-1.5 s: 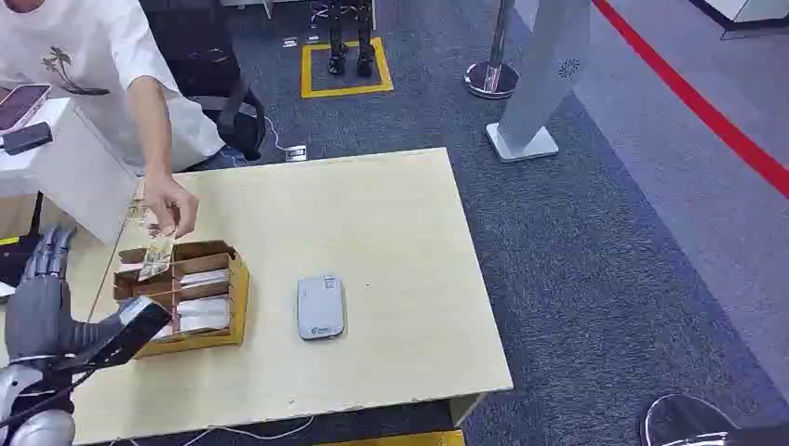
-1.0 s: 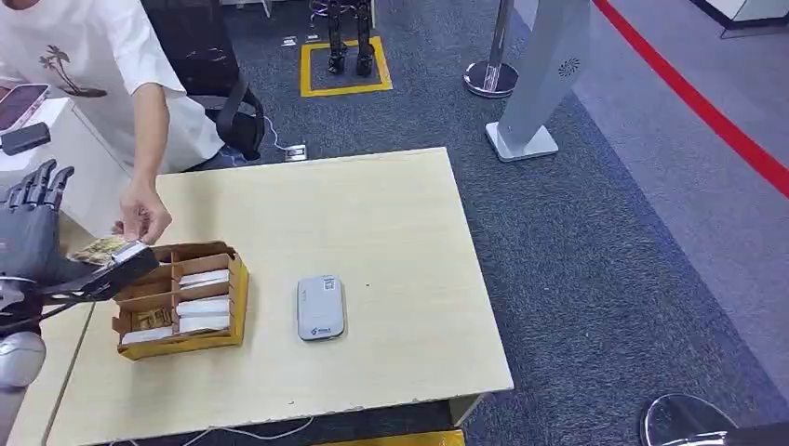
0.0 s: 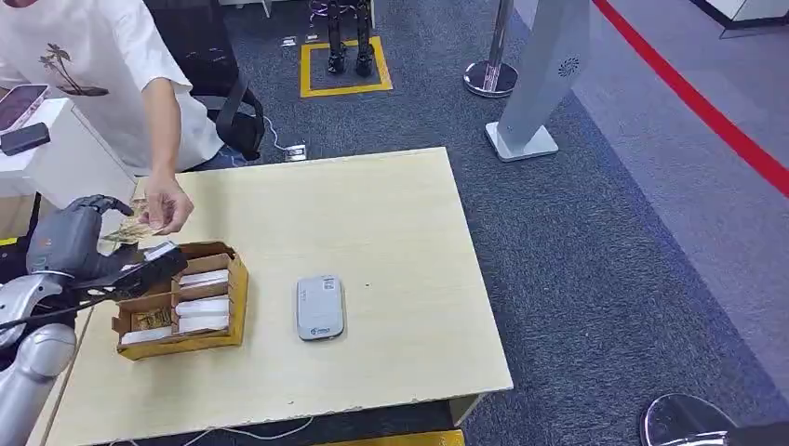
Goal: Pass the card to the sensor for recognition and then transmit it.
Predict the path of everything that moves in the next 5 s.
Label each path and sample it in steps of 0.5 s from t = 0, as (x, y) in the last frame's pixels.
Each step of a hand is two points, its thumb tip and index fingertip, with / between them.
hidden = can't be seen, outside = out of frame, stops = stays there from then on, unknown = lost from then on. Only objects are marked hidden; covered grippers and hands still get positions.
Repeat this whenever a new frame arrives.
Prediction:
gold printed card: (129, 232) (170, 228) (211, 223) (251, 219) (267, 255) (281, 277) (293, 275) (304, 274) (314, 297) (325, 298) (298, 276)
brown-gold printed card: (201, 333) (201, 333) (201, 333) (201, 333) hidden hidden hidden hidden (201, 333) (196, 334) (185, 336)
robot hand: (133, 245)/(131, 212) (171, 239)/(168, 211) (210, 232)/(206, 209) (248, 225)/(244, 208) (263, 261)/(260, 244) (277, 282)/(273, 265) (289, 281)/(285, 263) (301, 280)/(296, 261) (311, 303)/(306, 286) (323, 304)/(318, 290) (296, 282)/(290, 267)
human hand: (157, 225)/(160, 233) (150, 217)/(153, 226) (144, 209)/(145, 220) (138, 201)/(138, 213) (140, 202)/(141, 213) (141, 202)/(143, 213) (141, 203)/(144, 214) (142, 203)/(145, 214) (182, 202)/(218, 225) (197, 245)/(237, 270) (187, 245)/(227, 272)

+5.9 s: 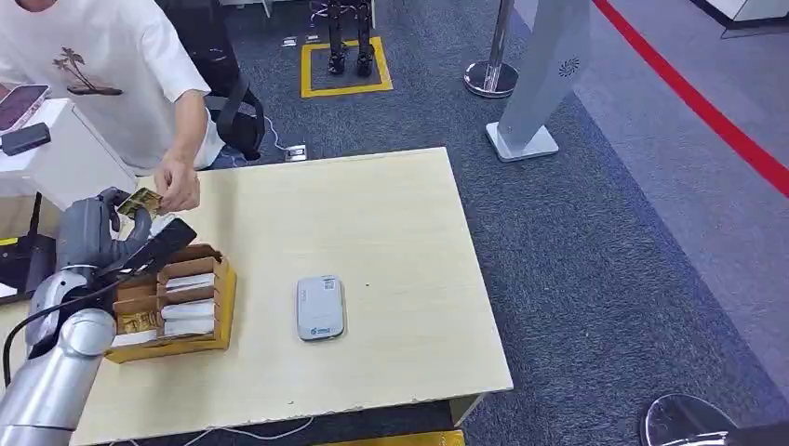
gold printed card: (141, 203) (101, 217) (142, 181) (136, 205) (134, 214) hidden hidden hidden hidden hidden (134, 214)
robot hand: (142, 212)/(131, 198) (101, 224)/(91, 212) (113, 253)/(69, 189) (119, 258)/(67, 185) (122, 284)/(64, 206) (112, 333)/(49, 257) (100, 371)/(48, 294) (110, 369)/(72, 293) (118, 370)/(84, 293) (124, 373)/(93, 296) (131, 377)/(101, 298)
human hand: (160, 193)/(159, 209) (129, 205)/(125, 219) (150, 164)/(154, 176) (139, 185)/(140, 198) (132, 202)/(134, 216) (124, 214)/(130, 225) (124, 216)/(129, 227) (126, 215)/(128, 226) (131, 211)/(133, 222) (137, 207)/(140, 218) (143, 203)/(147, 214)

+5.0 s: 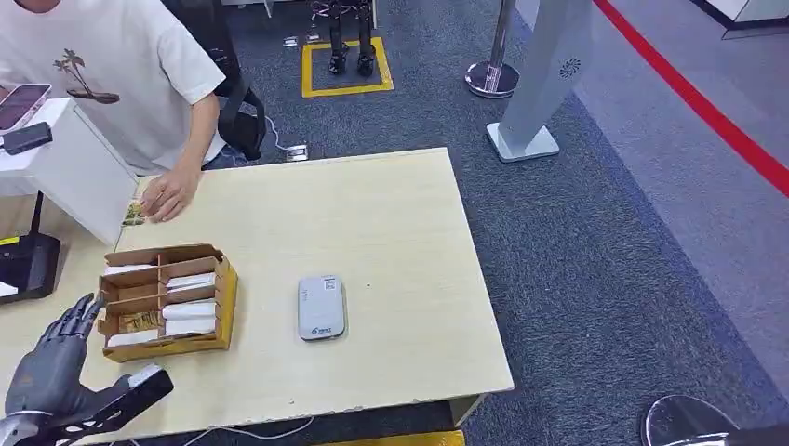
robot hand: (131, 377)/(101, 298) (146, 357)/(118, 280) (155, 345)/(127, 271) (160, 356)/(133, 283) (170, 343)/(153, 265) (195, 331)/(185, 253) (204, 327)/(196, 249) (202, 330)/(196, 252) (203, 344)/(201, 262) (201, 358)/(202, 276) (188, 367)/(185, 286)

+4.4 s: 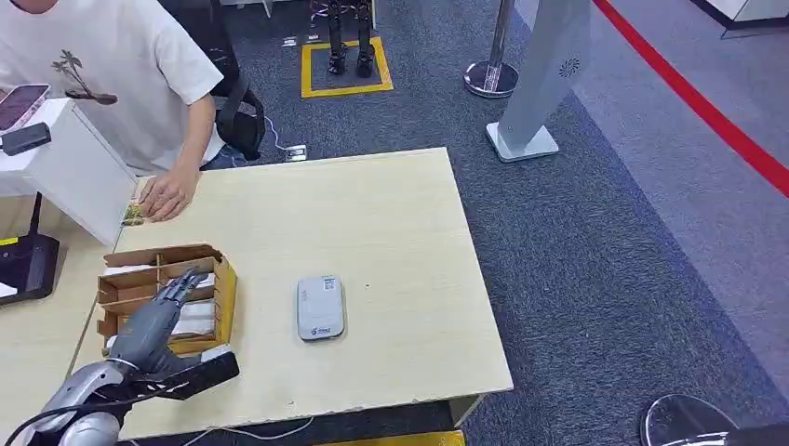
brown-gold printed card: (185, 336) (185, 336) (185, 336) (185, 336) (185, 336) (185, 336) (185, 336) (182, 338) (176, 343) (139, 310) (20, 223)
robot hand: (205, 356)/(206, 274) (189, 367)/(186, 286) (183, 367)/(180, 286) (178, 366)/(174, 286) (173, 366)/(170, 286) (173, 370)/(170, 291) (176, 371)/(175, 299) (174, 361)/(174, 312) (164, 349)/(164, 333) (128, 320)/(128, 306) (5, 234)/(2, 218)
human hand: (139, 201)/(144, 214) (141, 201)/(144, 214) (141, 201)/(144, 214) (141, 201)/(144, 214) (141, 201)/(144, 214) (141, 201)/(144, 214) (141, 201)/(145, 214) (141, 201)/(145, 214) (141, 201)/(145, 214) (157, 205)/(162, 218) (194, 255)/(232, 281)

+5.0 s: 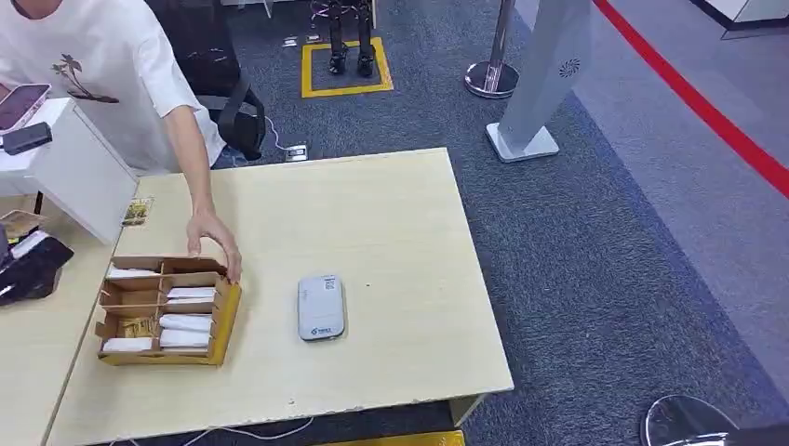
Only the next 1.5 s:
brown-gold printed card: (20, 223) (34, 206) (52, 196) (115, 184)
robot hand: (5, 234)/(2, 218) (25, 215)/(23, 202) (43, 204)/(41, 191) (51, 210)/(41, 144)
human hand: (194, 255)/(232, 281) (85, 203)/(106, 218) (74, 185)/(87, 199) (126, 178)/(136, 182)

